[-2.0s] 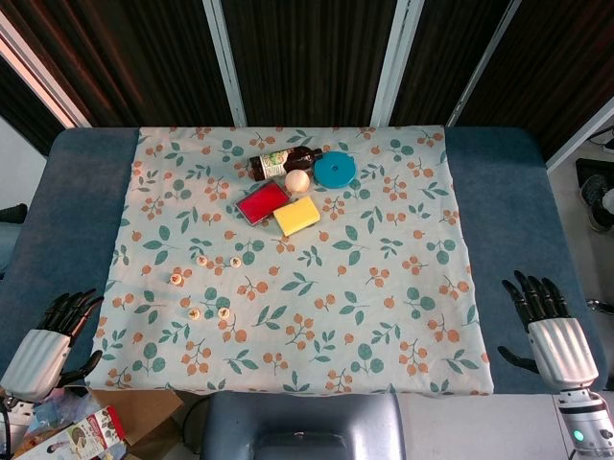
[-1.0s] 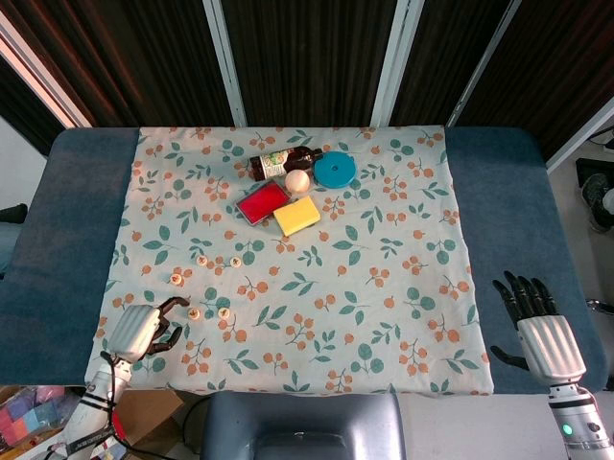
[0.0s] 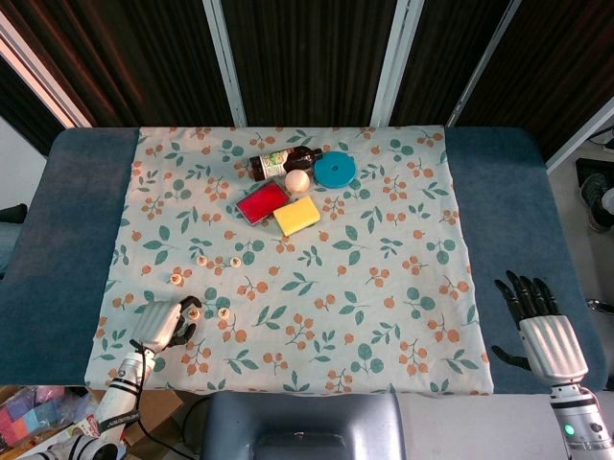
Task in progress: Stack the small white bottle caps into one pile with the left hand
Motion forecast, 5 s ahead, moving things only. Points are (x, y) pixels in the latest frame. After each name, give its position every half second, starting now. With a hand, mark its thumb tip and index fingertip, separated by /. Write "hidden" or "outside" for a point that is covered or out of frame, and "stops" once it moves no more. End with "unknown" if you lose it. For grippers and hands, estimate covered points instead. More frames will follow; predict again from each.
small white round cap: (194, 313) (194, 313) (192, 312) (182, 283) (179, 275) stops
left robot hand: (194, 325)/(201, 306) (193, 321)/(199, 308) (192, 319)/(196, 307) (183, 290)/(185, 276) (179, 282)/(181, 269) (176, 284)/(178, 271) (175, 283)/(178, 270) (180, 290)/(184, 271) (206, 326)/(214, 304) (224, 323)/(231, 302) (222, 319)/(229, 300)

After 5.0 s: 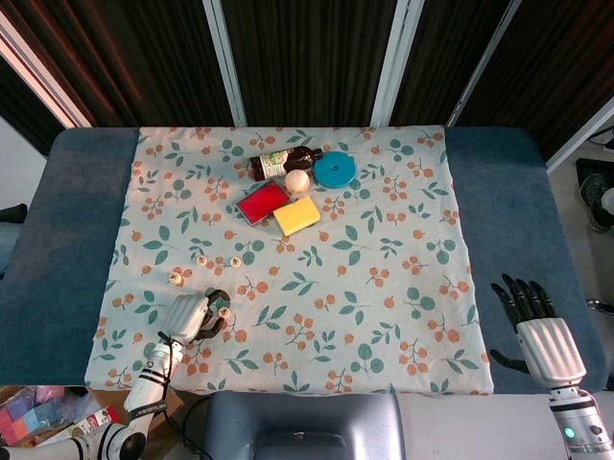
small white round cap: (224, 312) (224, 312) (222, 310) (190, 270) (178, 272) (175, 275) (175, 276) (175, 276) hidden hidden hidden
left robot hand: (222, 319)/(229, 300) (223, 321)/(228, 306) (221, 317)/(226, 304) (190, 277)/(192, 264) (178, 279)/(179, 265) (175, 281)/(177, 268) (174, 282)/(177, 267) (178, 279)/(180, 260) (202, 270)/(205, 251) (208, 267)/(210, 249) (202, 268)/(203, 251)

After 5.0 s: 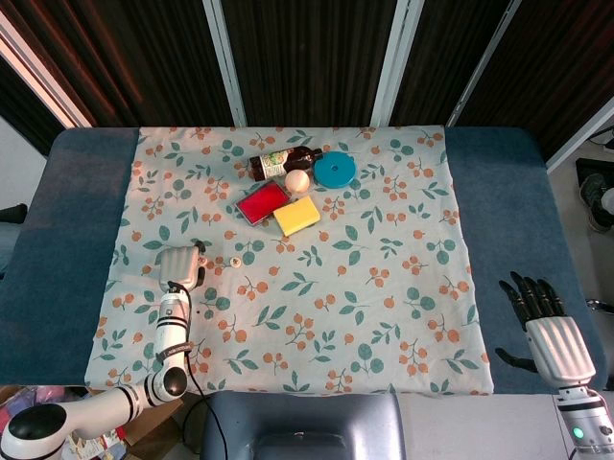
small white round cap: (201, 261) (201, 261) (202, 260) (201, 259) (181, 263) (179, 269) (177, 269) (175, 272) (174, 274) (174, 274) hidden
left robot hand: (202, 268)/(203, 251) (201, 267)/(203, 253) (201, 267)/(203, 254) (200, 266)/(201, 253) (180, 270)/(182, 256) (178, 276)/(180, 263) (175, 276)/(177, 264) (173, 278)/(175, 266) (173, 278)/(175, 265) (186, 277)/(189, 261) (217, 276)/(220, 258)

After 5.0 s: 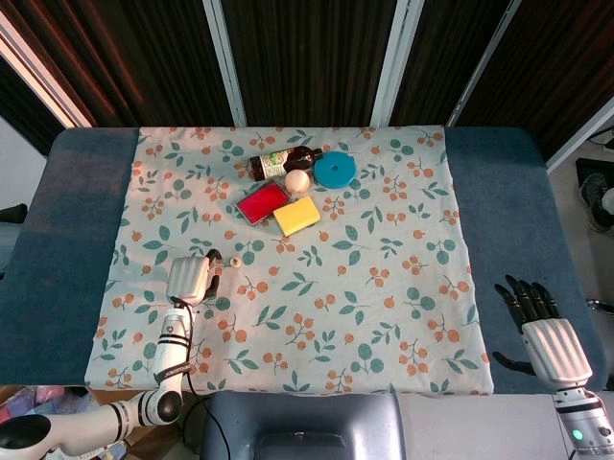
small white round cap: (235, 262) (235, 262) (235, 262) (235, 262) (234, 260) (214, 252) (179, 263) (175, 267) (172, 269) stops
left robot hand: (217, 276)/(220, 258) (230, 271)/(232, 254) (236, 269)/(238, 253) (234, 268)/(236, 256) (233, 266)/(235, 254) (212, 259)/(214, 245) (178, 269)/(179, 256) (174, 273)/(175, 260) (170, 276)/(172, 263) stops

